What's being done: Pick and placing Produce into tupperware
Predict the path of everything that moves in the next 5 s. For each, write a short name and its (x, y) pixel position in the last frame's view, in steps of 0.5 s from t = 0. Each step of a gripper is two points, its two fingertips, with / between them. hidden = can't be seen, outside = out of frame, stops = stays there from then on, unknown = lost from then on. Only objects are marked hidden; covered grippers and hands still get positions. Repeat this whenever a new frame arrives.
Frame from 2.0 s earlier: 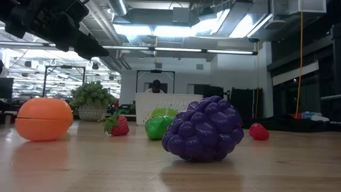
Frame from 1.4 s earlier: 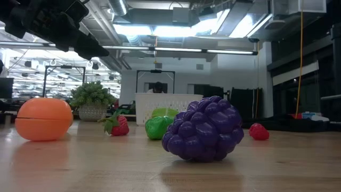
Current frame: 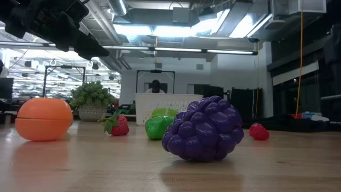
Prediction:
red-orange toy fruit: hidden hidden hidden hidden hidden (307, 79) (274, 50) (247, 28) (239, 34) (230, 44) (212, 52)
robot's left gripper: (108, 54)/(97, 46) (108, 54)/(97, 46) (108, 54)/(97, 46) (108, 54)/(97, 46) (108, 54)/(97, 46) (108, 54)/(97, 46) (108, 55)/(97, 47) (108, 54)/(97, 47) (110, 51)/(99, 44) (113, 54)/(105, 48) (114, 55)/(107, 49)
robot's right gripper: outside outside outside outside outside (305, 80)/(301, 85) (259, 21)/(259, 31) (243, 25)/(240, 33) (238, 32)/(234, 39) (228, 43)/(226, 48) (206, 51)/(207, 55)

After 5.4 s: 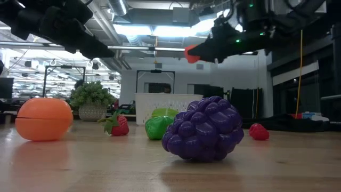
red-orange toy fruit: (192, 54) (175, 59) (173, 68) (181, 70) (181, 78) (180, 91) (181, 107) (180, 113) stops
robot's left gripper: (114, 55)/(107, 49) (114, 55)/(107, 50) (113, 56)/(106, 51) (114, 56)/(106, 51) (113, 57)/(106, 51) (113, 58)/(105, 53) (113, 58)/(105, 53) (113, 58)/(105, 53) (113, 58)/(105, 53) (112, 58)/(105, 53) (109, 55)/(99, 48)
robot's right gripper: (187, 53)/(190, 57) (171, 58)/(174, 62) (172, 68)/(173, 71) (179, 70)/(180, 73) (180, 78)/(181, 81) (179, 88)/(178, 90) (178, 108)/(177, 109) (176, 112)/(175, 112) (175, 110)/(175, 110) (180, 67)/(179, 71) (189, 62)/(188, 69)

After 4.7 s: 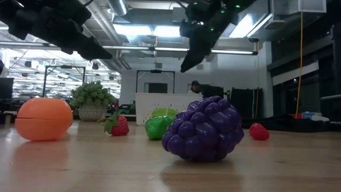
robot's left gripper: (111, 57)/(102, 51) (108, 55)/(97, 48) (108, 55)/(98, 46) (104, 52)/(91, 44) (100, 67)/(84, 63) (91, 90)/(71, 89) (90, 91)/(72, 89) (88, 90)/(67, 89) (76, 104)/(48, 106) (72, 123)/(43, 128) (66, 122)/(37, 127)
robot's right gripper: (183, 67)/(182, 71) (201, 57)/(195, 67) (210, 56)/(203, 67) (210, 56)/(203, 67) (209, 55)/(202, 65) (207, 57)/(202, 67) stops

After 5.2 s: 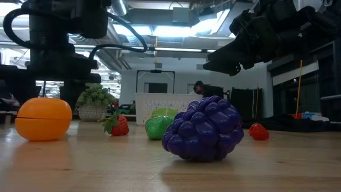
small tan-orange toy produce: hidden hidden hidden hidden hidden (98, 74) (119, 47) (128, 49) (137, 59) (152, 64) (165, 70)
robot's left gripper: (66, 122)/(38, 127) (70, 122)/(48, 127) (67, 122)/(51, 126) (67, 122)/(52, 126) (90, 101)/(77, 102) (111, 63)/(104, 60) (131, 38)/(127, 33) (136, 46)/(133, 42) (146, 57)/(148, 55) (156, 60)/(159, 58) (171, 68)/(174, 67)
robot's right gripper: (207, 59)/(203, 67) (207, 58)/(203, 67) (207, 58)/(203, 67) (207, 59)/(203, 67) (208, 59)/(203, 68) (210, 66)/(204, 73) (214, 65)/(206, 73) (227, 62)/(220, 70) (221, 70)/(221, 75) (221, 70)/(221, 76) (222, 75)/(222, 80)

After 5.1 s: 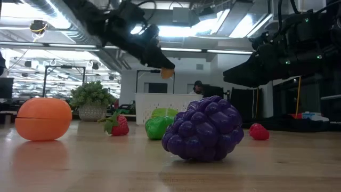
small tan-orange toy produce: (167, 71) (161, 70) (162, 77) (162, 92) (160, 111) (160, 115) stops
robot's left gripper: (172, 69)/(174, 68) (167, 70)/(168, 69) (166, 78)/(167, 77) (169, 94)/(168, 93) (169, 104)/(168, 103) (170, 101)/(169, 101) (168, 60)/(167, 57) (151, 42)/(150, 39) (137, 31)/(132, 25) (127, 41)/(120, 35) (124, 44)/(117, 38)
robot's right gripper: (222, 75)/(222, 80) (222, 76)/(222, 81) (223, 78)/(222, 83) (223, 78)/(223, 83) (223, 79)/(223, 83) (223, 80)/(223, 85) (223, 81)/(223, 87) (226, 78)/(223, 84) (223, 68)/(216, 77) (224, 82)/(216, 92) (257, 93)/(243, 105)

